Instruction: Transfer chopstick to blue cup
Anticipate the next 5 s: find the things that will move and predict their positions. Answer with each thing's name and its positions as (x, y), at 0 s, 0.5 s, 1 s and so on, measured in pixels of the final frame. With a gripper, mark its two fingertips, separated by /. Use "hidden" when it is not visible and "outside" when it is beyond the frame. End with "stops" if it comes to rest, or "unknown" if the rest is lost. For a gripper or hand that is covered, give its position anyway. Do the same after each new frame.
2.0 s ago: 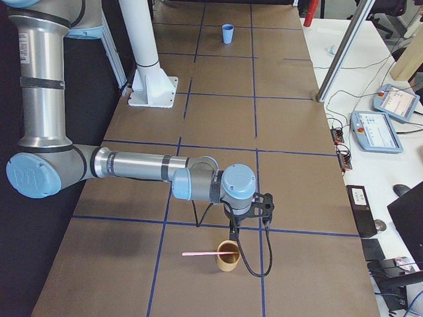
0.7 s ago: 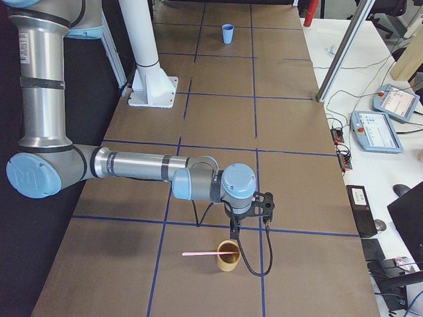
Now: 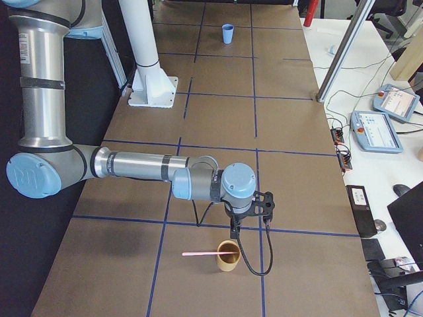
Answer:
blue cup: (227, 34) (227, 34) (227, 34) (227, 34) (227, 33) (227, 33) (227, 32) (228, 46) (229, 62) (231, 78) (231, 83)
robot's left gripper: outside/(235, 3) (232, 10)/(232, 16) (229, 18)/(230, 23) (227, 23)/(228, 28) (227, 25)/(227, 31) (227, 29)/(227, 30) (227, 27)/(227, 28) (234, 26)/(234, 26) (229, 47)/(230, 47) (229, 72)/(229, 73) (230, 79)/(230, 79)

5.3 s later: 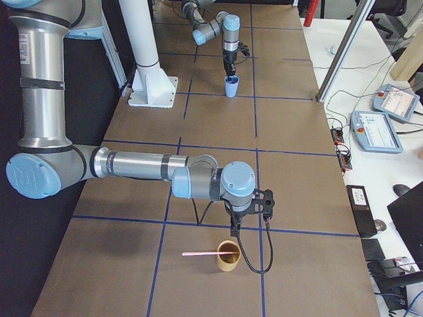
pink chopstick: (210, 253) (210, 253) (210, 253) (210, 253) (210, 253) (209, 252) (208, 250) (207, 247) (204, 240) (201, 233) (204, 216)
robot's left gripper: (229, 78)/(230, 80) (226, 69)/(231, 75) (228, 46)/(234, 51) (233, 23)/(240, 26) (233, 18)/(240, 20) (232, 17)/(239, 18) (232, 16)/(239, 17) (231, 15)/(238, 16) stops
robot's right gripper: (238, 205)/(236, 229) (239, 204)/(237, 228) (238, 204)/(236, 229) (223, 220)/(221, 245) (216, 226)/(215, 251) (213, 230)/(210, 255) (210, 235)/(207, 255) (207, 248)/(207, 250) (207, 247)/(206, 249) (204, 234)/(204, 236) (193, 216)/(193, 218)

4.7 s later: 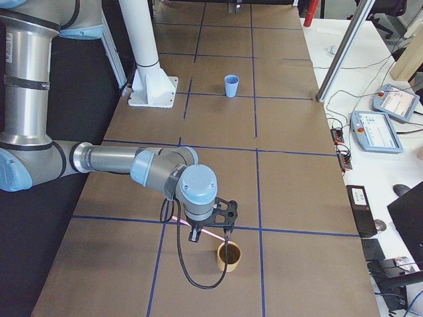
pink chopstick: (200, 229) (207, 203) (241, 151) (243, 108) (234, 72) (224, 64) (227, 61) (228, 62) (227, 66) (227, 70) (226, 72)
robot's left gripper: (230, 13)/(237, 14) (230, 14)/(237, 14) (235, 7)/(240, 10) outside outside outside stops
robot's right gripper: (199, 226)/(198, 229) (202, 203)/(201, 205) (243, 149)/(243, 150) (248, 98)/(248, 99) (231, 68)/(230, 69) (219, 57)/(218, 58) (224, 54)/(223, 54) (226, 60)/(226, 60) (226, 63)/(225, 64) (224, 68)/(223, 69) (225, 68)/(222, 72)

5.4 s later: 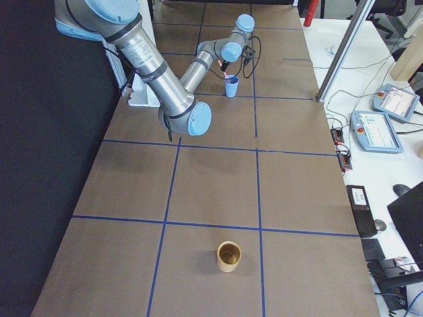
robot's right gripper: (230, 60)/(223, 71) (243, 65)/(239, 79) (259, 98)/(260, 114) (258, 134)/(261, 151) (260, 167)/(262, 187) (248, 190)/(251, 212) (241, 196)/(243, 220) (239, 197)/(241, 220) (234, 197)/(236, 220) (230, 201)/(231, 224) (228, 206)/(227, 230)

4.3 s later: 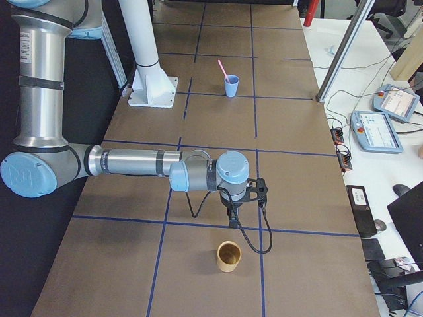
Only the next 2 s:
robot's right gripper: (232, 198)/(233, 222) (229, 205)/(229, 229) (226, 204)/(224, 228) stops

